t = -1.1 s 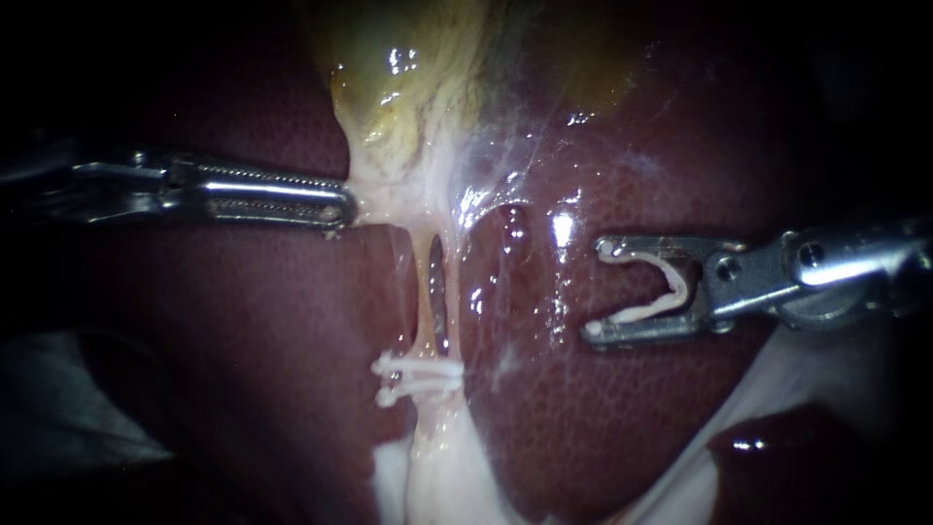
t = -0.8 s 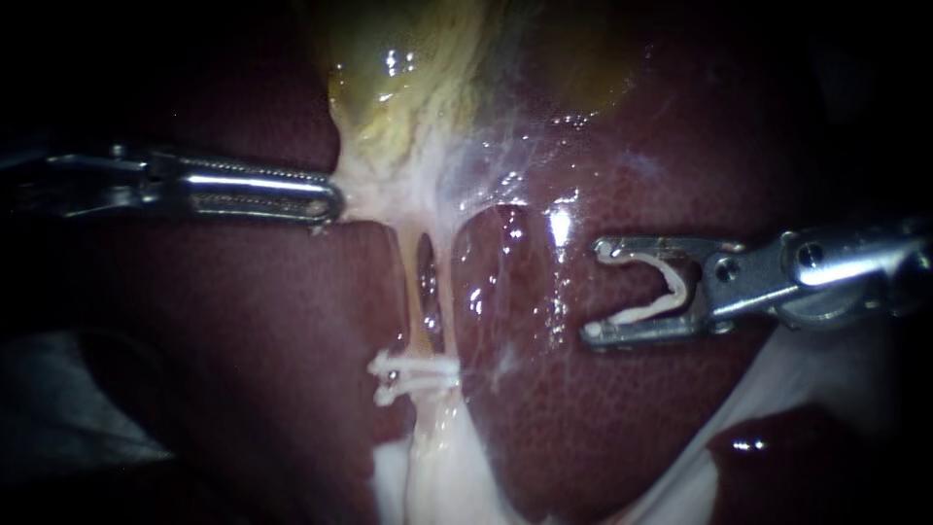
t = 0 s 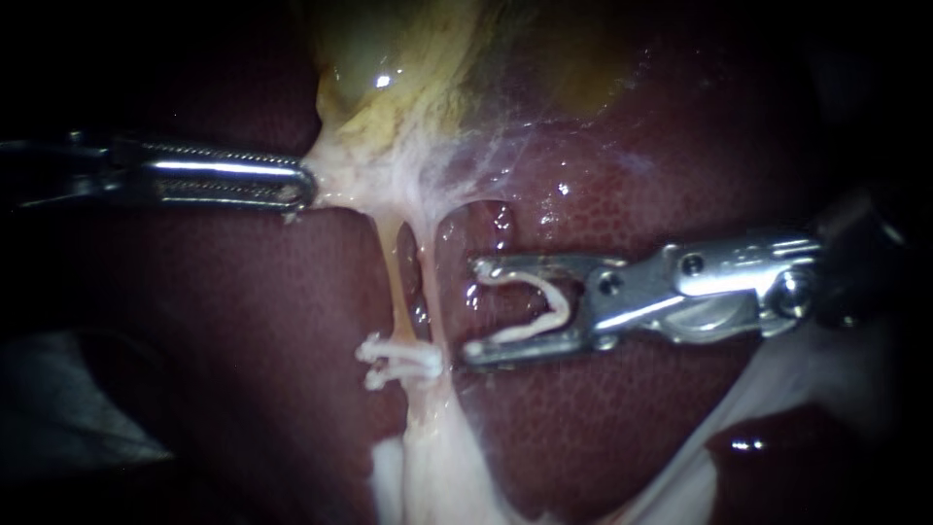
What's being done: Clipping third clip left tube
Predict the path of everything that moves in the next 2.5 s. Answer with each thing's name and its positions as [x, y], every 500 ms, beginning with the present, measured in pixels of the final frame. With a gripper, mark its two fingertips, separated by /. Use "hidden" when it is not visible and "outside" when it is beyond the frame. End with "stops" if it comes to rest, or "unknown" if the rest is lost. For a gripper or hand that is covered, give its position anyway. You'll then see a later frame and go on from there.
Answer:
white surgical clip: [525, 311] [446, 298] [446, 298] [402, 293] [397, 299] [383, 284]
right gripper: [475, 268]/[464, 354] [402, 257]/[389, 338] [405, 261]/[395, 335] [357, 258]/[350, 328] [344, 267]/[343, 335] [328, 279]/[329, 296]

